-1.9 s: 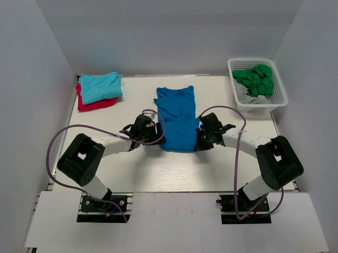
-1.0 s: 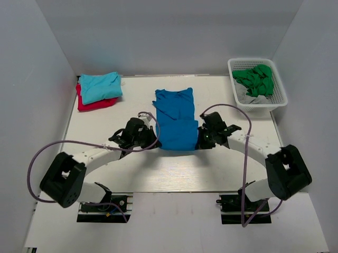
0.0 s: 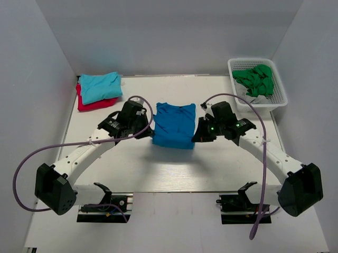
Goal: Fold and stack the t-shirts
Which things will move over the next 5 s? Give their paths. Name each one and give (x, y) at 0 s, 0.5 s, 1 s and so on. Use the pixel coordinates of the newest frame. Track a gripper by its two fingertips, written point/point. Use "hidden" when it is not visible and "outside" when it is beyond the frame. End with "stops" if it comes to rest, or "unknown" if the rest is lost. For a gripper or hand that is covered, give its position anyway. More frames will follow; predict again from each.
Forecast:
dark blue t-shirt: (174, 126) (173, 125) (173, 123) (174, 119) (175, 118) (177, 134) (177, 147) (176, 155) (176, 155) (176, 150) (173, 145)
robot's left gripper: (153, 133)/(153, 133) (152, 118)/(152, 118) (153, 107)/(153, 107) (149, 101)/(162, 94) (159, 103)/(172, 98) (165, 125)/(177, 120) (158, 154)/(172, 151) (147, 146)/(159, 143) (156, 142)/(156, 142) (155, 134)/(155, 134) (148, 134)/(148, 134)
robot's right gripper: (193, 140)/(193, 140) (194, 125)/(194, 125) (194, 114)/(194, 114) (187, 97)/(198, 99) (186, 102)/(197, 103) (181, 124)/(191, 125) (188, 156)/(199, 154) (192, 150)/(202, 148) (194, 144)/(194, 144) (196, 135)/(196, 135) (192, 128)/(192, 128)

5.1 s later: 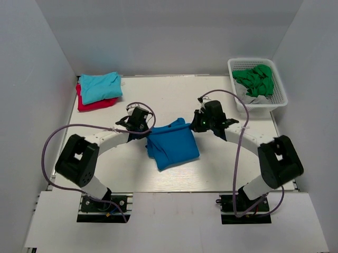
robot's left gripper: (147, 133)/(147, 133) (137, 127)/(153, 121) (141, 152)/(157, 148) (155, 166)/(165, 166) (157, 163)/(161, 164) (157, 163)/(157, 163) (157, 170)/(157, 170) (140, 167)/(157, 166) (141, 157)/(158, 154) (142, 157)/(158, 153) (143, 156)/(160, 153)
robot's right gripper: (191, 126)/(191, 126) (184, 119)/(197, 119) (194, 145)/(207, 144) (193, 150)/(204, 150) (193, 152)/(199, 152) (195, 152)/(195, 152) (197, 153)/(197, 153) (195, 149)/(202, 149) (193, 145)/(206, 145) stops

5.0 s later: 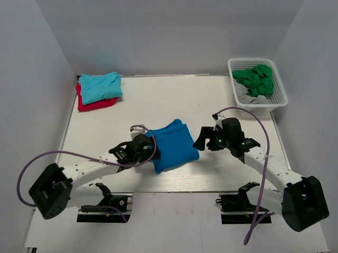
dark blue t-shirt: (171, 147) (174, 145) (178, 141) (176, 140) (156, 124) (133, 99) (124, 85) (113, 78) (104, 80) (99, 84) (98, 85)
robot's left gripper: (143, 156)/(160, 153) (150, 152)/(165, 150) (163, 143)/(164, 143) (159, 136)/(160, 136) (142, 112)/(143, 112) (126, 87)/(127, 87) (118, 71)/(119, 71) (105, 59)/(106, 60) (87, 69)/(88, 69) (73, 76)/(90, 77) (72, 71)/(90, 68)
robot's right gripper: (194, 145)/(207, 144) (193, 144)/(206, 143) (194, 144)/(207, 144) (199, 144)/(213, 143) (201, 142)/(216, 142) (205, 139)/(220, 140) (206, 135)/(222, 136) (202, 132)/(217, 134) (197, 133)/(212, 134) (195, 132)/(209, 133) (195, 131)/(209, 132)

